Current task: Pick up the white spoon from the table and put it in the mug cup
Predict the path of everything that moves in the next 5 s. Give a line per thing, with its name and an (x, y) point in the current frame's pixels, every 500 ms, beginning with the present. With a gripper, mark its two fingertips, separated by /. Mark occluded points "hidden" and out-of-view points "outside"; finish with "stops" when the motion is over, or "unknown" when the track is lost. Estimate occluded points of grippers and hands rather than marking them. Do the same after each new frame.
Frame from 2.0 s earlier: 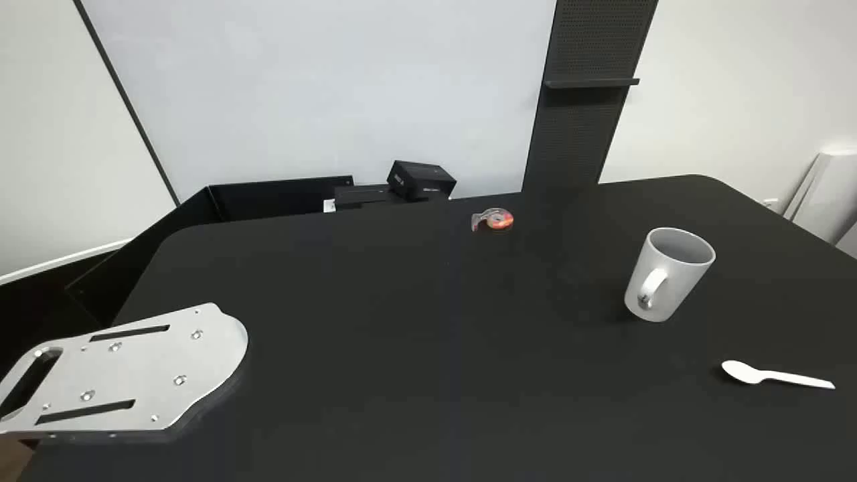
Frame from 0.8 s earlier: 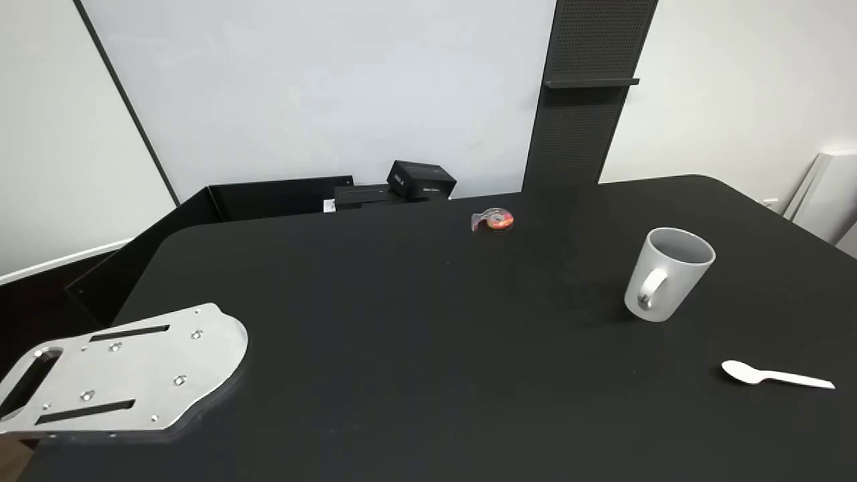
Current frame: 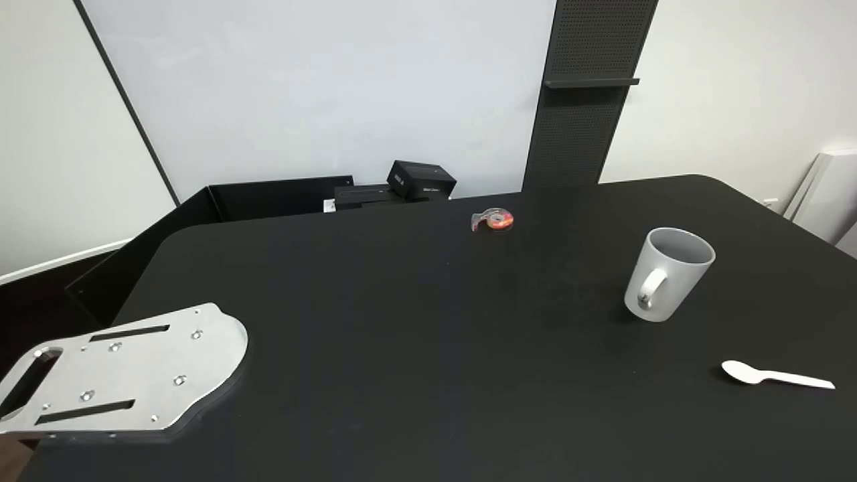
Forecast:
black robot gripper: outside (850, 197)/(856, 237) (822, 209)/(856, 252) (816, 221)/(856, 265) (817, 233)/(856, 280) (818, 246)/(856, 297) (818, 259)/(856, 314) (801, 280)/(856, 337) (782, 299)/(845, 359) (778, 322)/(843, 387) (779, 337)/(843, 404)

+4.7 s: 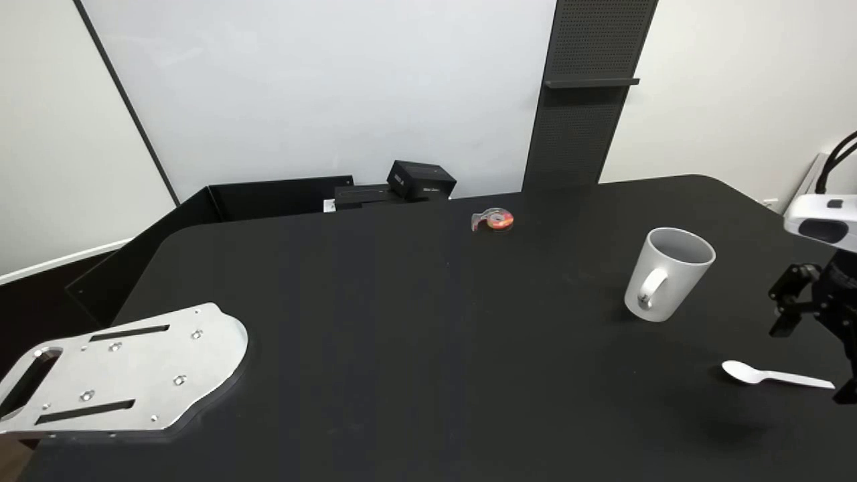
white plastic spoon: (774, 376) (774, 376) (774, 376) (774, 376) (774, 376) (773, 373) (773, 369) (781, 348) (805, 292) (818, 238) (795, 209)
black robot gripper: (778, 333)/(842, 400) (780, 340)/(843, 407) (782, 346)/(844, 413) (774, 349)/(836, 416) (765, 351)/(828, 418) (776, 355)/(821, 401) (788, 360)/(814, 385) (802, 343)/(816, 353) (823, 282)/(834, 290) (832, 224)/(842, 231) (807, 195)/(816, 202)

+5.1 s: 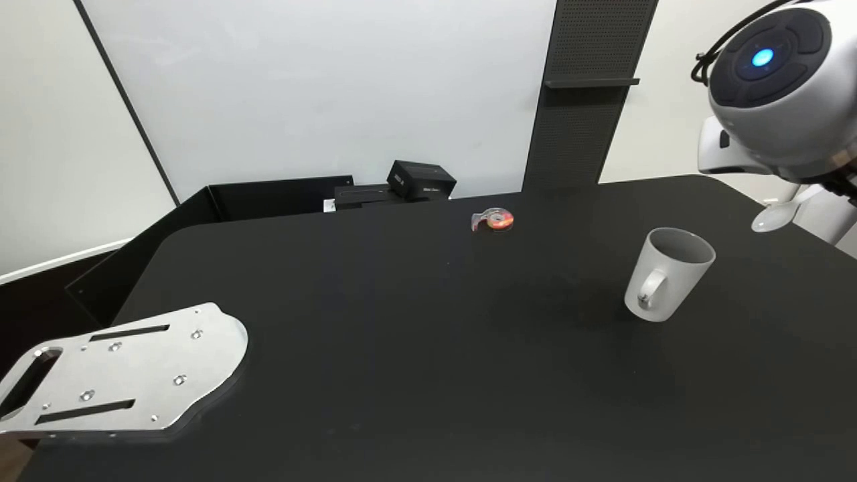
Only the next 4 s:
white plastic spoon: (793, 205) (758, 200) (730, 210) (705, 232) (683, 244) (680, 268) stops
black robot gripper: (803, 191)/(813, 198) (768, 186)/(778, 193) (740, 195)/(749, 202) (714, 217)/(722, 223) (684, 209)/(741, 230) (693, 194)/(766, 230) (701, 195)/(758, 231) (707, 198)/(741, 233) (712, 202)/(724, 234)

